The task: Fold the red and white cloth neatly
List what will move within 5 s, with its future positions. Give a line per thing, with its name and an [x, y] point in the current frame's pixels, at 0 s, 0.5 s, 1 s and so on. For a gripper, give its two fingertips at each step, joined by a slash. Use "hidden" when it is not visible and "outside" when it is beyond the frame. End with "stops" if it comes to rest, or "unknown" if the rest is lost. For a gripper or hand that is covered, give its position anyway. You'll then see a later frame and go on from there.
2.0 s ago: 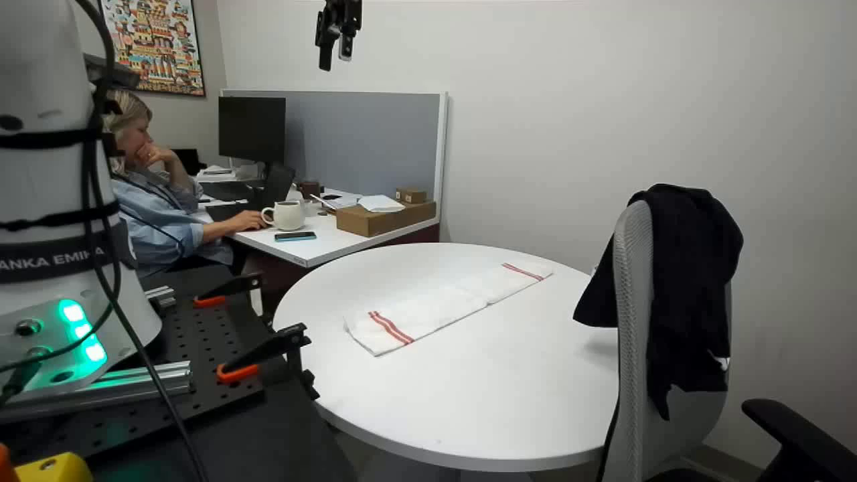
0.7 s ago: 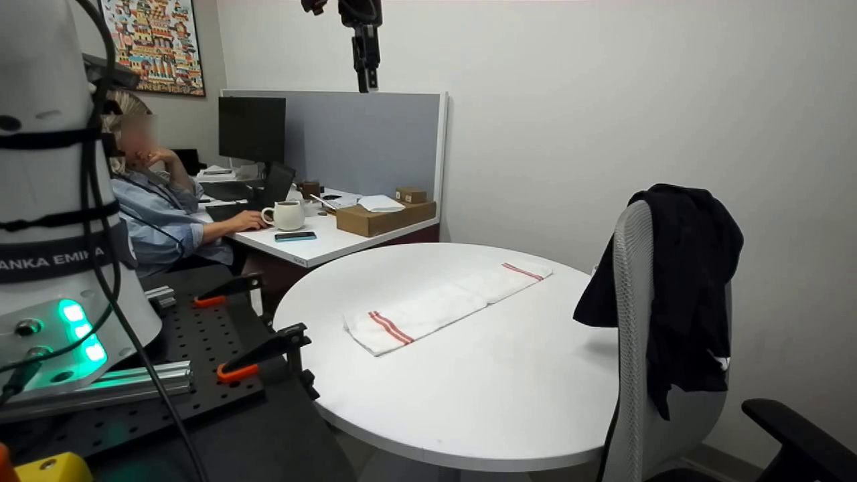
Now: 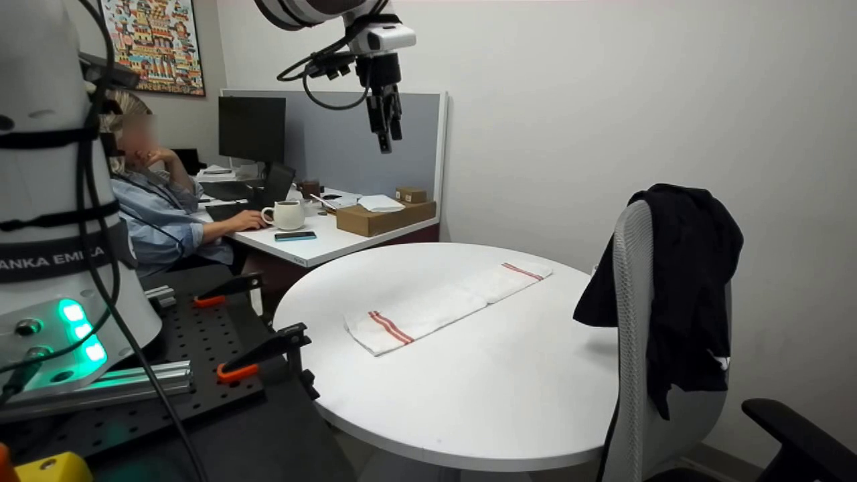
gripper: [389, 153]/[398, 140] [400, 191]/[421, 169] [419, 245]/[453, 219] [381, 289]/[418, 269] [371, 304]/[408, 286] [357, 327]/[395, 310] [360, 337]/[397, 320] [366, 345]/[394, 332] [384, 337]/[390, 334] [386, 328]/[388, 327] [393, 293]/[395, 291]

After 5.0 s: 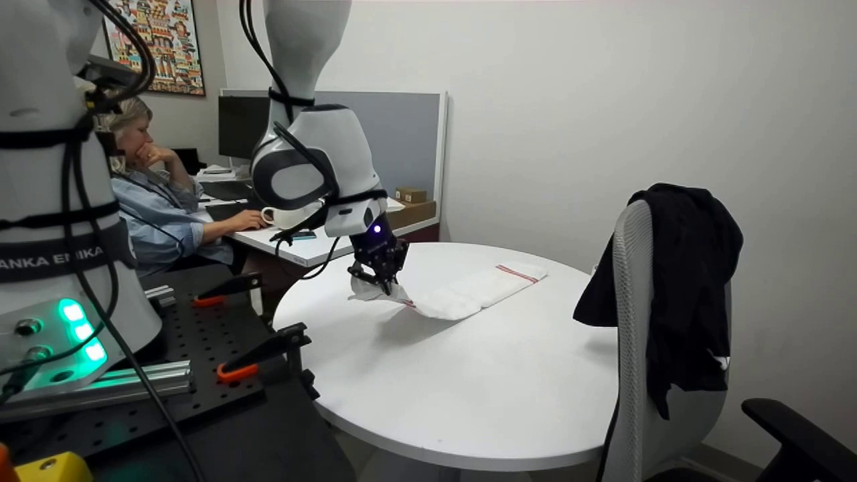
white cloth with red stripes: [454, 293] [450, 283] [438, 273] [422, 265] [404, 258] [395, 248] [403, 237] [406, 220] [410, 207] [416, 204] [423, 200]
gripper: [393, 293]/[395, 291] [403, 250]/[405, 249] [390, 216]/[391, 215] [376, 192]/[377, 191] [356, 177]/[357, 175] [360, 161]/[361, 159] [385, 151]/[386, 150] [389, 130]/[390, 128] [394, 106]/[395, 104] [418, 89]/[419, 87] [427, 93]/[428, 91]

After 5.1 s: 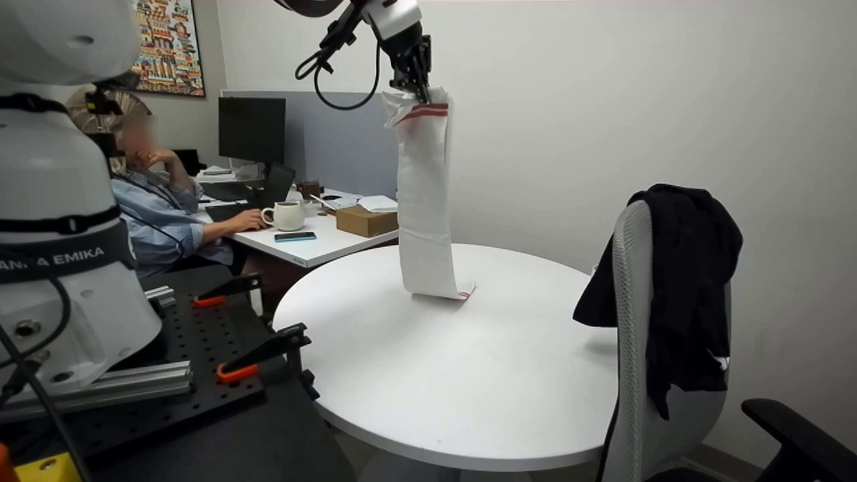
white cloth with red stripes: [424, 199] [426, 208] [435, 206] [442, 210] [457, 223] [460, 231] [453, 238] [441, 244] [430, 250] stops
gripper: [427, 102]/[428, 100] [433, 120]/[434, 119] [440, 110]/[441, 108] [439, 118]/[440, 117] [469, 140]/[469, 139] [469, 158]/[469, 157] [466, 179]/[466, 178] [466, 181]/[466, 180] [421, 210]/[421, 209] [391, 228]/[391, 226] [414, 215]/[415, 214]

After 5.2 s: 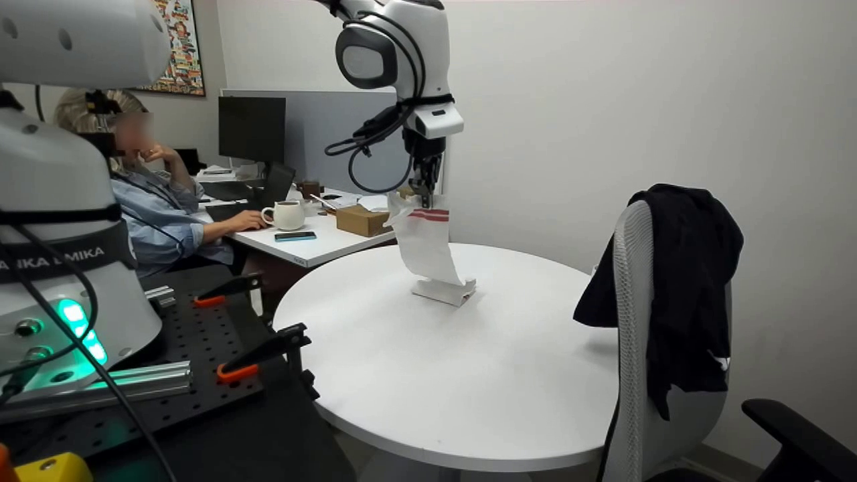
white cloth with red stripes: [428, 250] [429, 255] [429, 259] [432, 257] [447, 250] [456, 252] [455, 256] [453, 260] [453, 265] [454, 271] [452, 274]
gripper: [426, 210]/[426, 209] [426, 217]/[427, 216] [428, 231]/[429, 230] [432, 221]/[433, 220] [463, 199]/[464, 198] [471, 209]/[472, 208] [462, 206]/[462, 205] [452, 216]/[452, 215] [456, 222]/[456, 221] [461, 239]/[462, 238] [454, 248]/[455, 247]

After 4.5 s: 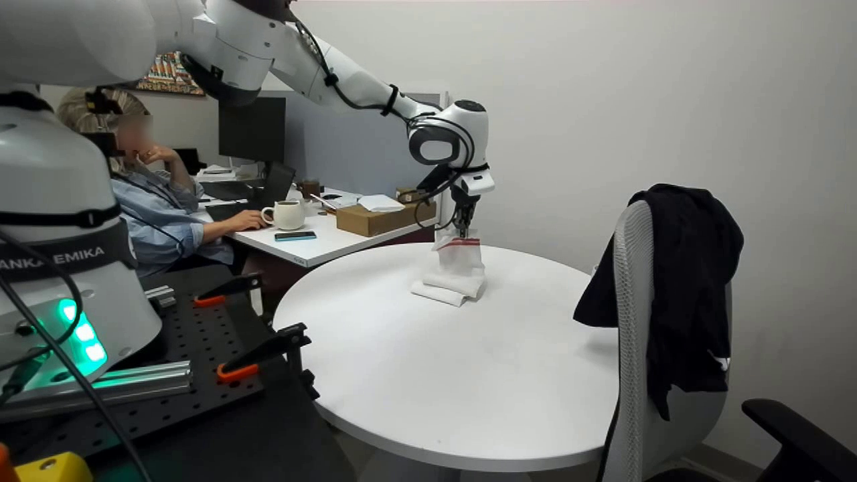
white cloth with red stripes: [454, 270] [452, 274] [451, 279] [450, 284] [445, 287] stops
gripper: [461, 238]/[462, 237] [454, 247]/[455, 246] [457, 259]/[457, 258] [454, 274]/[454, 273] [442, 277]/[449, 269] [443, 271]/[456, 253] [435, 247]/[449, 231] [392, 212]/[397, 202] [359, 191]/[358, 185] stops

